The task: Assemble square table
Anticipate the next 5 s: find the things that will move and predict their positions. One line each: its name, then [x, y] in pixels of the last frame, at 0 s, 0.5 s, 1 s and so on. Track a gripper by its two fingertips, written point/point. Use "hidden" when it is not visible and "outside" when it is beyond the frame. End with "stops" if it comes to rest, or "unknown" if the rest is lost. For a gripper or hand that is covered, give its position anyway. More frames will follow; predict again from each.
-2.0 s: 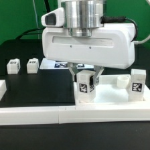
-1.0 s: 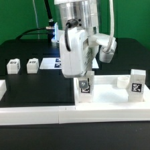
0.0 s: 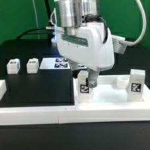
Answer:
gripper: [78, 78]/[90, 85] [78, 82]/[104, 86] [80, 83]/[96, 87] [81, 83]/[92, 86] [80, 83]/[92, 86] [73, 78]/[98, 83] [73, 69]/[99, 72] [73, 64]/[102, 65] [59, 67]/[87, 68] [53, 85]/[79, 85] [57, 95]/[83, 96]

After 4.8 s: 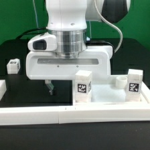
white square tabletop: [108, 94] [108, 94] [105, 94] [104, 94] [94, 90] [80, 85] [72, 83] [72, 83] [78, 83] [77, 85] [72, 86]
white tagged table leg: [83, 86] [83, 86] [80, 86] [78, 86] [73, 83] [72, 78] [76, 76] hidden hidden hidden hidden
white tagged table leg: [134, 85] [134, 85] [131, 85] [129, 86] [121, 81] [109, 71] [101, 66] hidden hidden hidden hidden
gripper: [55, 94]/[81, 94] [59, 96]/[80, 96] [69, 96]/[71, 96] [69, 96]/[71, 96] [64, 93]/[66, 92] [53, 91]/[54, 90] [51, 92]/[53, 92] [67, 95]/[67, 94] [84, 96]/[83, 95] [86, 96]/[85, 95] [96, 95]/[94, 95]

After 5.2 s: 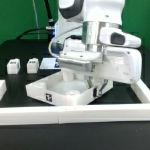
white square tabletop: [69, 87] [67, 91] [78, 92] [85, 92] [92, 91] [99, 91] [99, 92] [98, 93] [97, 93] stops
white tagged table leg: hidden [53, 66] [58, 67] [63, 66] [70, 66] [76, 66] [76, 67] [75, 68] stops
gripper: [95, 96]/[93, 95] [100, 96]/[98, 96] [111, 95]/[109, 94] [110, 96]/[108, 96] [128, 92]/[126, 92] [131, 95]/[129, 95] [130, 97]/[116, 95] [130, 98]/[104, 94] [130, 93]/[104, 89] [96, 51]/[67, 43] [77, 50]/[51, 43]

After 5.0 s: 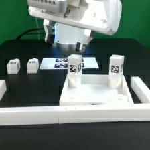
gripper: [77, 50]/[51, 43] [61, 50]/[47, 44] [47, 57]/[46, 50] [42, 57]/[48, 51] [22, 58]/[39, 52] [21, 58]/[42, 55] [17, 59]/[39, 57] [20, 60]/[41, 58] [27, 63]/[47, 60] [28, 66]/[48, 62] [22, 65]/[41, 61]

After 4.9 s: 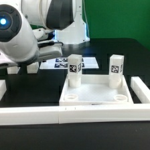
white tagged table leg: [33, 66] [33, 66] [33, 66] [35, 65] [33, 61] [29, 40] [46, 32] [53, 28] [67, 31] [92, 38] [108, 48]
gripper: [21, 65]/[41, 61] [22, 67]/[42, 62] [25, 68]/[41, 64] [29, 68]/[38, 65] [28, 64]/[37, 61] [23, 39]/[33, 36] [39, 43]/[50, 40] [48, 25]/[61, 23] [52, 27]/[65, 25] [95, 34]/[109, 32] [96, 39]/[110, 37]

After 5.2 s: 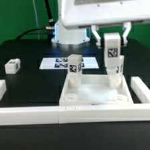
white square tabletop: [96, 93] [96, 93] [96, 93] [96, 92] [96, 92] [97, 93] [99, 94] [100, 94] [100, 94] [99, 94] [98, 94]
white tagged table leg: [112, 53] [116, 63] [121, 73] [123, 80] [124, 82] [127, 83] [129, 84] [130, 84] [130, 84] [129, 84] [125, 83]
gripper: [107, 50]/[121, 49] [108, 54]/[122, 54] [113, 66]/[127, 66] [116, 74]/[130, 74] [119, 78]/[132, 77] [123, 79]/[136, 78] [115, 79]/[144, 77] [114, 77]/[144, 76] [108, 79]/[139, 77] [109, 82]/[140, 81] [118, 81]/[132, 82]

